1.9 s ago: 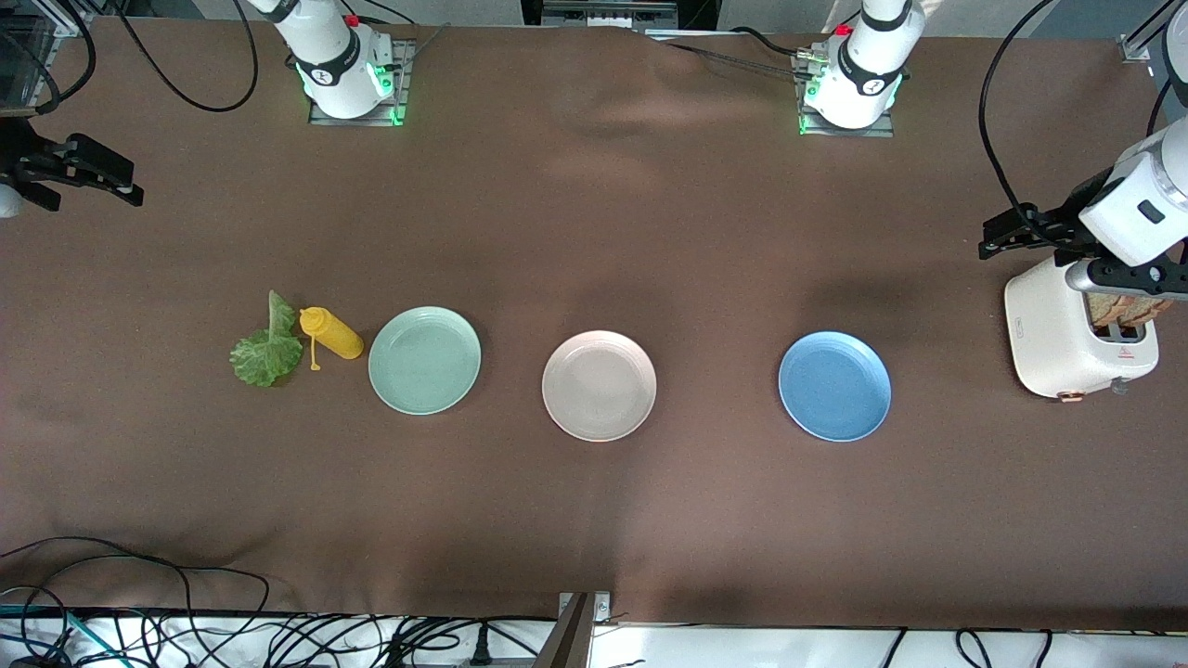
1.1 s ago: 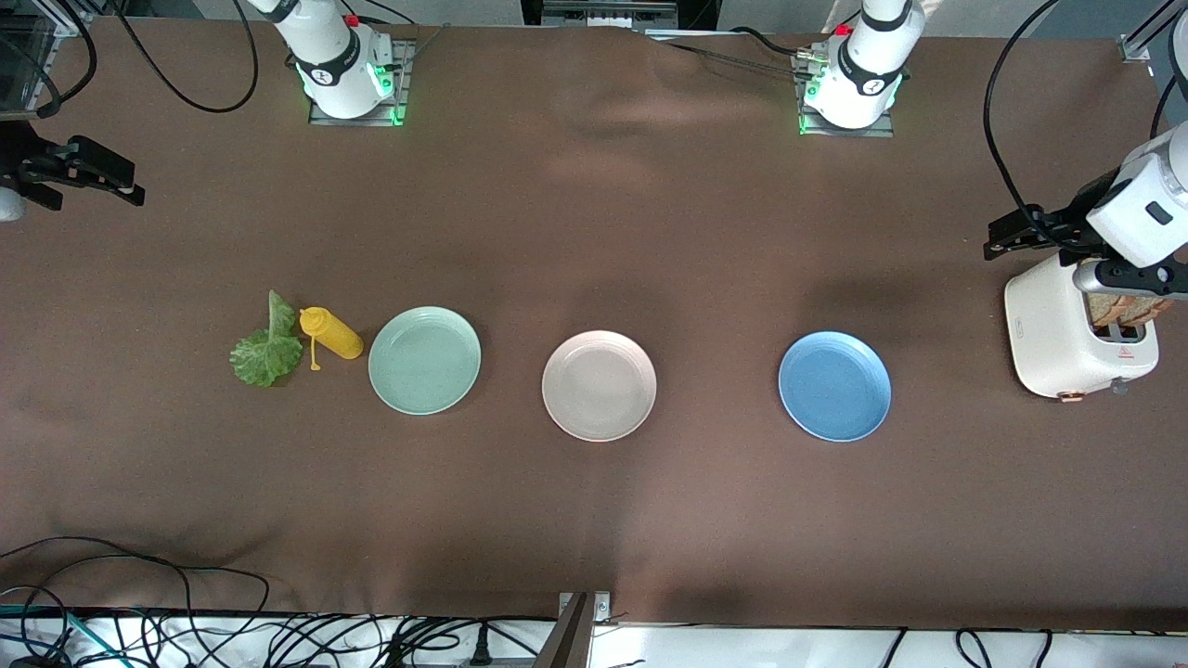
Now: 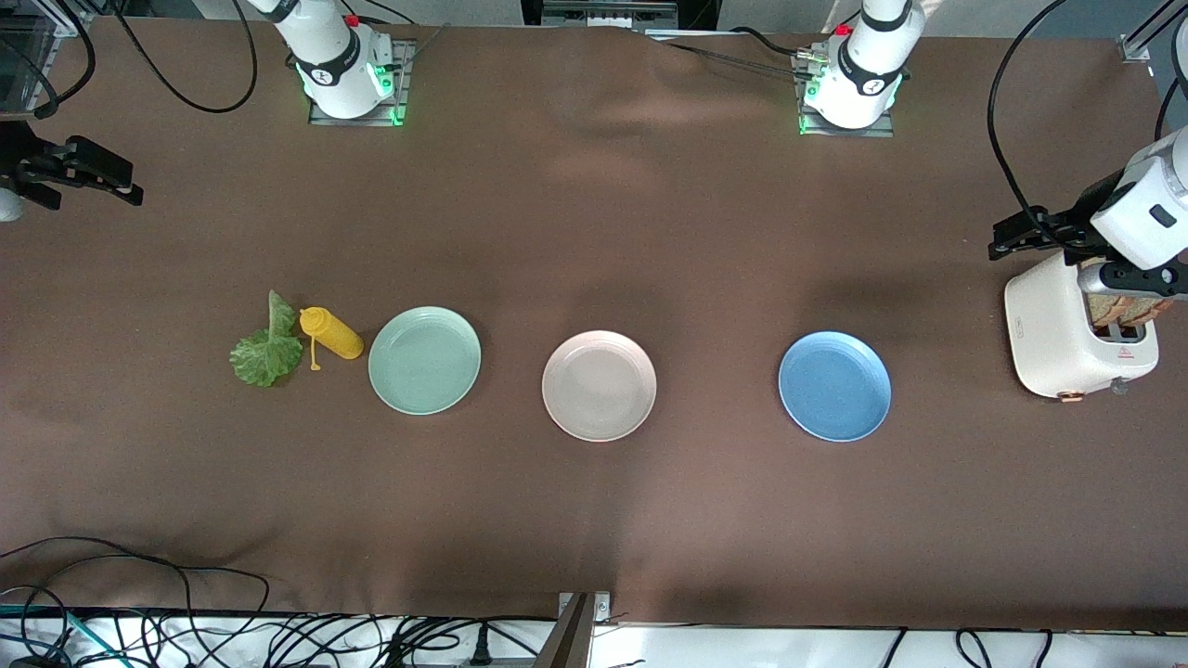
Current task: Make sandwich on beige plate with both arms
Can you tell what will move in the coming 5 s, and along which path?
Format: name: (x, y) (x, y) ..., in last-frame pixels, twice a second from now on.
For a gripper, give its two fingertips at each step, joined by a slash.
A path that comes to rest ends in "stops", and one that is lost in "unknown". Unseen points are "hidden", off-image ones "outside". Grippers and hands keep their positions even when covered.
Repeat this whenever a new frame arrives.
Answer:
robot's left gripper: (993, 252)/(1063, 257) (993, 252)/(1062, 257) (988, 250)/(1057, 255) (994, 247)/(1062, 251) (1001, 247)/(1070, 250) (1001, 247)/(1070, 250) (1001, 247)/(1069, 250) (1000, 248)/(1068, 251) (1005, 248)/(1073, 251) (1046, 247)/(1111, 248) (1094, 256)/(1156, 252)

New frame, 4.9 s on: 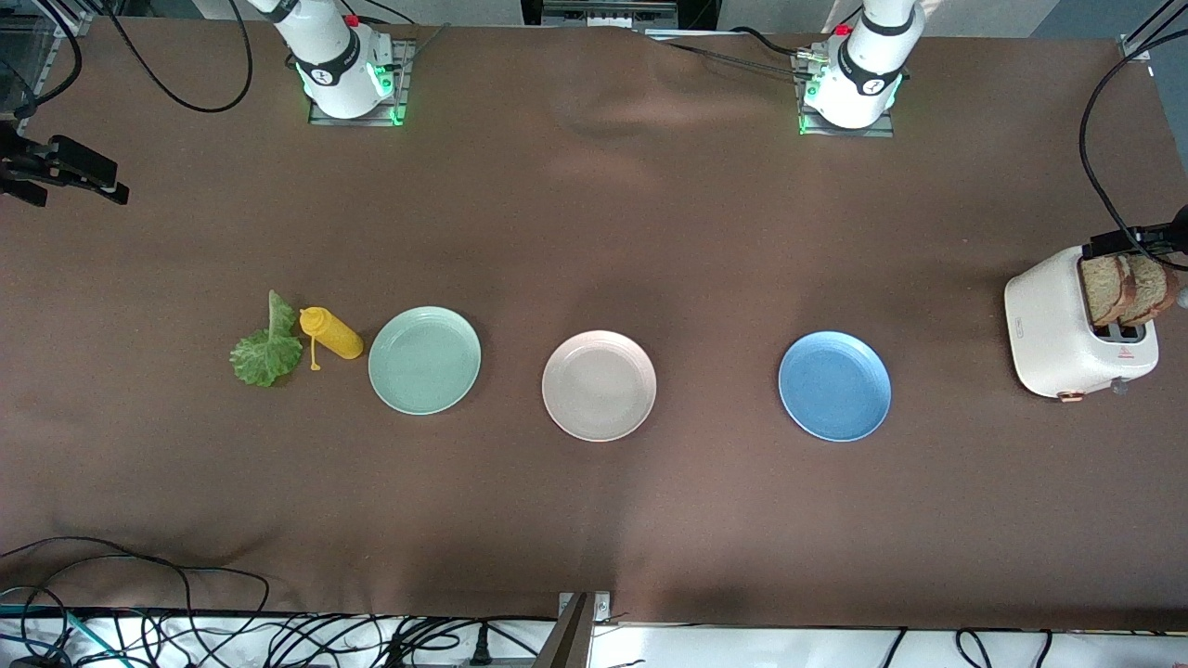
slice of bread: (1106, 289) (1106, 289) (1106, 289) (1106, 289) (1110, 288) (1127, 289) (1035, 303) (916, 340) (794, 388) (699, 401) (647, 394)
robot's left gripper: (1088, 253)/(1152, 249) (1083, 270)/(1143, 266) (1091, 275)/(1150, 273) (1083, 280)/(1137, 279) (1111, 277)/(1125, 278) (1143, 270)/(1150, 271) (1063, 280)/(1069, 281) (938, 328)/(941, 328) (813, 372)/(816, 372) (708, 386)/(711, 386) (649, 386)/(652, 385)

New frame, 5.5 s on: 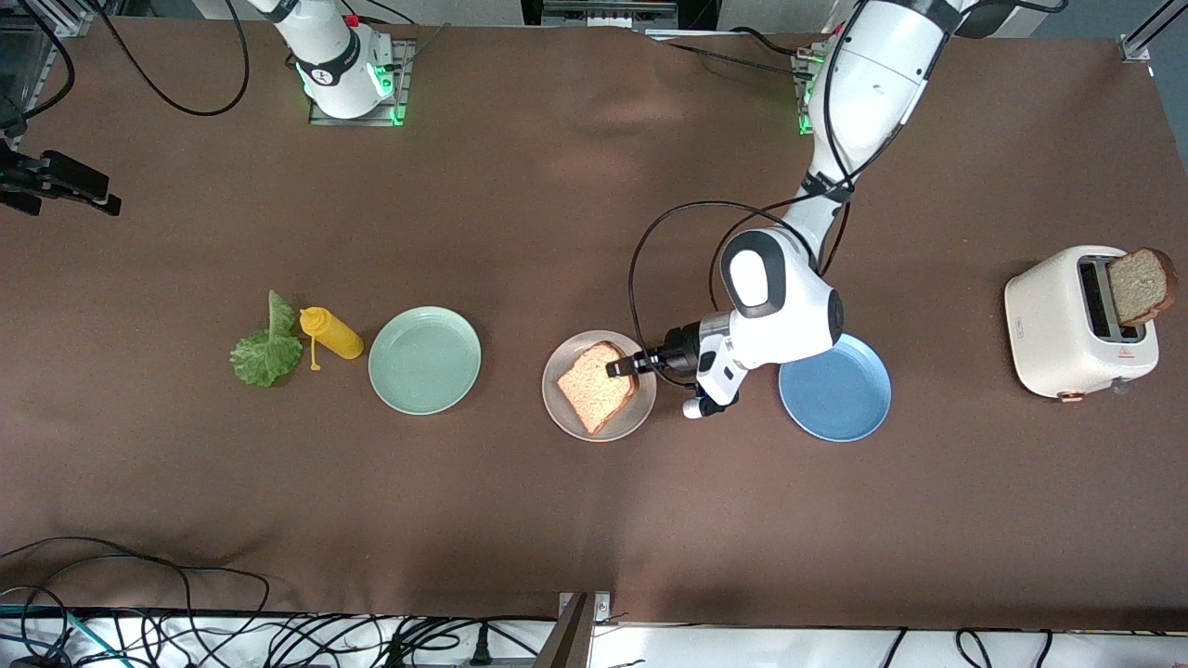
green lettuce leaf: (267, 349) (267, 349) (267, 349) (267, 349) (267, 349) (267, 349) (267, 349) (267, 350) (257, 354) (231, 358) (205, 361)
robot's left gripper: (606, 370)/(609, 369) (598, 366)/(604, 364) (616, 386)/(643, 376) (662, 396)/(693, 387) (777, 374)/(819, 369) (899, 344)/(955, 342) (969, 309)/(1033, 304) (975, 290)/(1040, 284) stops
robot's right gripper: (40, 207)/(114, 208) (40, 207)/(114, 208) (39, 207)/(113, 208) (39, 209)/(113, 210) (71, 242)/(138, 245) (141, 310)/(199, 312) (187, 316)/(238, 320) (243, 320)/(289, 323) (261, 326)/(279, 327) (247, 328)/(250, 328) (182, 326)/(186, 327)

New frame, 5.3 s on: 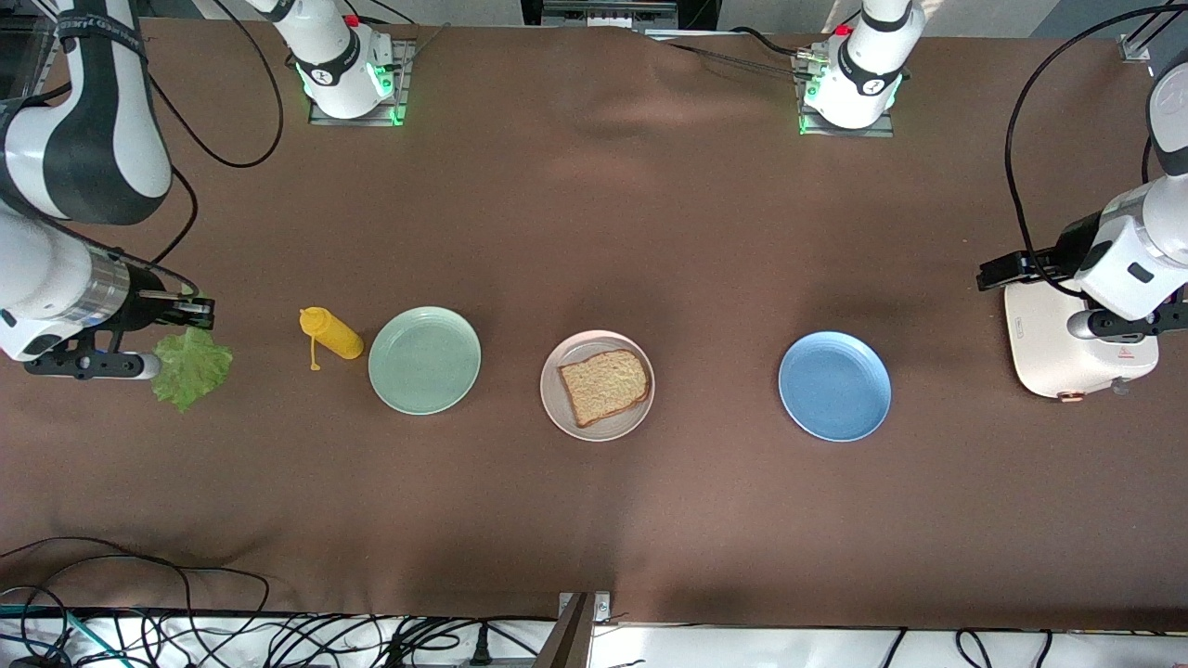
green lettuce leaf: (189, 364) (269, 360) (349, 356) (428, 353) (450, 354) (479, 349) (548, 363) (580, 380) (584, 390) stops
robot's right gripper: (203, 322)/(207, 322) (308, 316)/(311, 317) (387, 318)/(390, 318) (446, 313)/(449, 313) (464, 315)/(467, 315) (495, 313)/(498, 313) (569, 329)/(572, 329) (599, 354)/(601, 354) (597, 364)/(608, 365) (589, 368)/(633, 370) (547, 329)/(602, 331)

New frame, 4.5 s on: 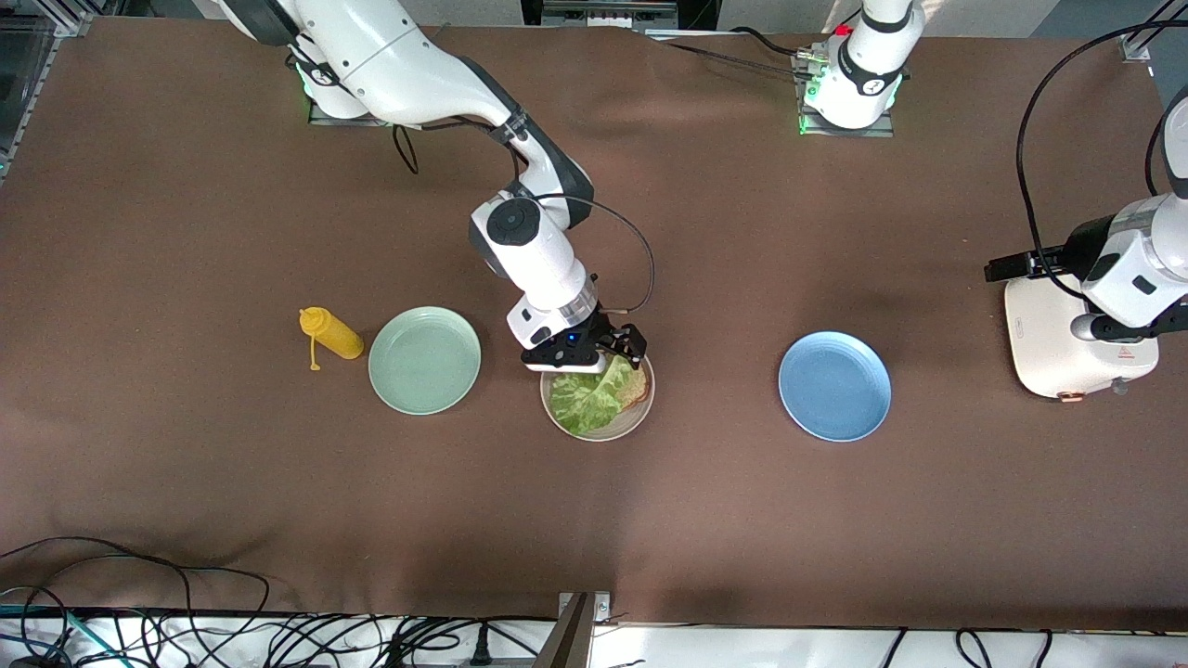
robot's right gripper: (588, 367)/(633, 369) (543, 329)/(599, 329) (417, 316)/(479, 300) (297, 287)/(357, 263) (220, 283)/(272, 253) (215, 318)/(249, 279) (267, 351)/(286, 305) (306, 350)/(316, 301) (319, 355)/(326, 304) (334, 347)/(338, 313) (340, 337)/(341, 325)

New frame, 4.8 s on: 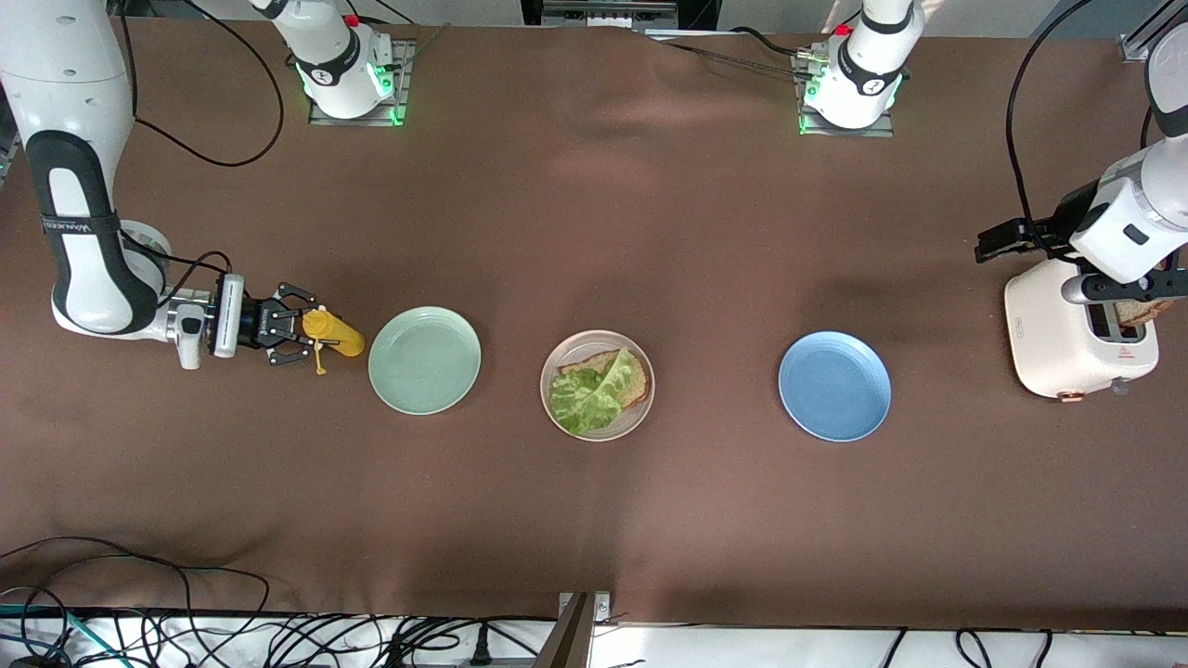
yellow mustard bottle: (332, 332) (330, 342) (378, 344) (425, 346) (460, 352) (495, 353) (507, 353) (481, 356) (460, 358) hidden hidden
robot's left gripper: (979, 255)/(1045, 251) (979, 253)/(1046, 252) (980, 253)/(1046, 253) (977, 256)/(1043, 256) (976, 257)/(1041, 257) (976, 259)/(1040, 259) (982, 260)/(1046, 259) (978, 262)/(1042, 261) (979, 261)/(1042, 259) (1065, 246)/(1128, 245) (1139, 236)/outside
robot's right gripper: (337, 343)/(340, 318) (337, 346)/(338, 336) (364, 357)/(365, 354) (424, 348)/(426, 344) (467, 353)/(468, 350) (500, 360)/(500, 357) (517, 358)/(516, 355) (490, 362)/(490, 359) (448, 354)/(450, 350) (392, 341)/(393, 338) (350, 331)/(351, 327)

